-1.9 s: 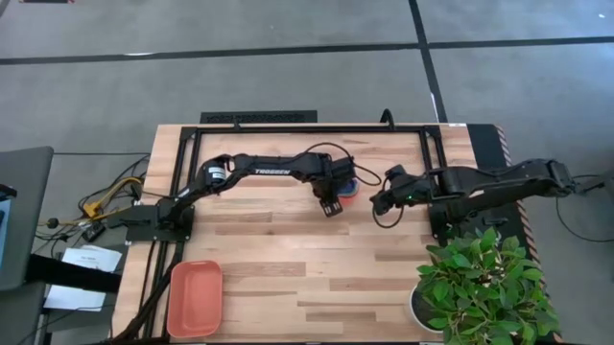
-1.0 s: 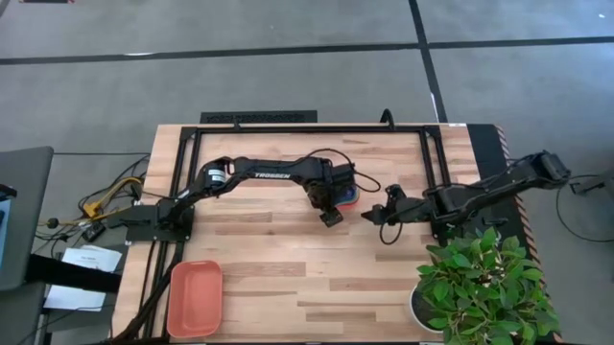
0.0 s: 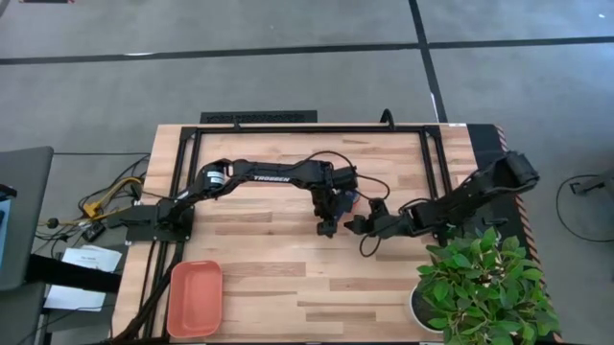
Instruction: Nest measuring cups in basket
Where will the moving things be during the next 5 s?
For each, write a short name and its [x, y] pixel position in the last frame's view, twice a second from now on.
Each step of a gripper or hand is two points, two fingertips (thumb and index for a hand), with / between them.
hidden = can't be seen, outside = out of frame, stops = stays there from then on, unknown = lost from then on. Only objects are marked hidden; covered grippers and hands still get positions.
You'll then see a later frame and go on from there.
nested colorful measuring cups: [343, 201] [344, 199] [344, 199] [344, 198] [344, 197] [344, 198] [339, 199] [321, 199] [299, 198] [281, 215] [246, 244]
robot's left gripper: [332, 226]/[333, 237] [329, 214]/[329, 227] [332, 214]/[331, 226] [329, 215]/[327, 227] [331, 215]/[329, 227] [329, 214]/[327, 226] [312, 204]/[312, 216] [290, 155]/[292, 169] [237, 127]/[243, 143] [217, 137]/[226, 152] [219, 182]/[230, 196]
robot's right gripper: [343, 225]/[352, 226] [332, 221]/[339, 223] [332, 212]/[338, 215] [333, 211]/[338, 212] [332, 210]/[337, 210] [332, 211]/[335, 211] [330, 213]/[332, 214] [320, 218]/[321, 218] [294, 218]/[295, 217] [289, 235]/[289, 233] [256, 265]/[255, 264]

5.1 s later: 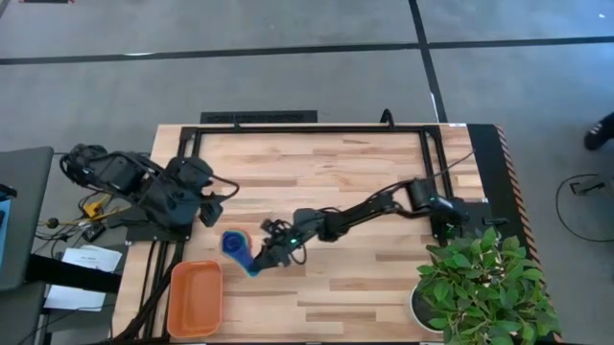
nested colorful measuring cups: [238, 249] [213, 260] [214, 269] [213, 276] [211, 270] [208, 265] [213, 282] [212, 292] [213, 289] stops
robot's left gripper: [215, 182]/[226, 197] [202, 174]/[212, 189] [201, 176]/[211, 190] [207, 187]/[218, 200] [210, 188]/[220, 201] [210, 188]/[221, 201] [211, 195]/[222, 208] [200, 223]/[210, 238] stops
robot's right gripper: [249, 270]/[248, 268] [223, 279]/[223, 279] [224, 292]/[223, 291] [224, 299]/[224, 297] [222, 293]/[222, 291] [219, 287]/[218, 285] [225, 305]/[225, 302] [226, 312]/[226, 309] [228, 314]/[228, 312] [226, 309]/[226, 307] [227, 309]/[228, 307]

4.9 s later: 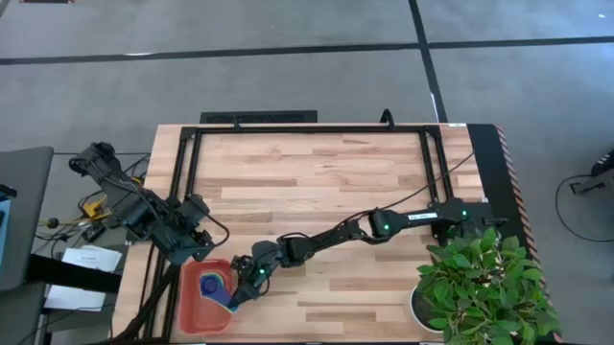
nested colorful measuring cups: [216, 288] [219, 293] [220, 297] [222, 296] [225, 294] [225, 291] [226, 292] [227, 291] [229, 290] stops
orange plastic basket: [205, 297] [207, 298] [214, 300] [221, 303] [226, 306] [226, 306] [226, 306] [228, 306] [228, 306] [229, 304] [231, 300]
robot's right gripper: [227, 309]/[227, 307] [228, 311]/[230, 307] [230, 310]/[234, 310] [231, 304]/[237, 304] [230, 303]/[235, 302] [230, 302]/[231, 299] [233, 304]/[236, 301] [233, 302]/[236, 298] [234, 297]/[237, 291] [237, 298]/[240, 292] [239, 293]/[243, 287]

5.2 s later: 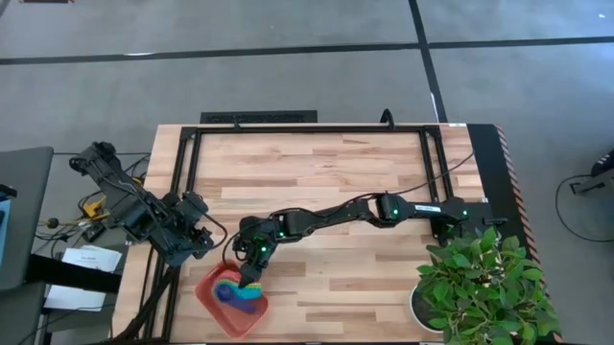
robot's left gripper: [201, 219]/[211, 233] [202, 218]/[212, 232] [205, 212]/[214, 227] [218, 196]/[222, 207] [219, 191]/[220, 194] [219, 175]/[219, 175] [233, 166]/[233, 166] [247, 169]/[247, 169] [250, 173]/[250, 173] [258, 184]/[258, 184] [241, 180]/[241, 180]
robot's right gripper: [238, 289]/[242, 283] [239, 275]/[244, 268] [241, 262]/[245, 254] [261, 212]/[263, 205] [254, 207]/[256, 202] [275, 178]/[276, 174] [331, 160]/[331, 156] [362, 162]/[362, 160] [370, 176]/[370, 176] [370, 190]/[370, 190] [387, 185]/[387, 185]

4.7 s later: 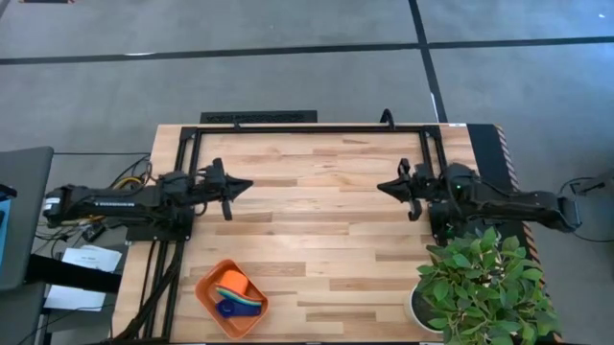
passerby's hand: outside outside outside [409, 89]/[413, 96] [332, 61]/[337, 67] [232, 21]/[237, 26] outside outside outside outside outside
robot's left gripper: [255, 182]/[255, 182] [237, 180]/[237, 180] [240, 183]/[240, 183] [242, 193]/[242, 193] [242, 191]/[242, 191] [242, 201]/[242, 201] [242, 209]/[242, 209] stops
robot's right gripper: [376, 187]/[376, 187] [389, 187]/[389, 187] [387, 193]/[387, 193] [384, 206]/[384, 205] [385, 211]/[385, 209] [385, 214]/[385, 213] [383, 200]/[383, 197] stops

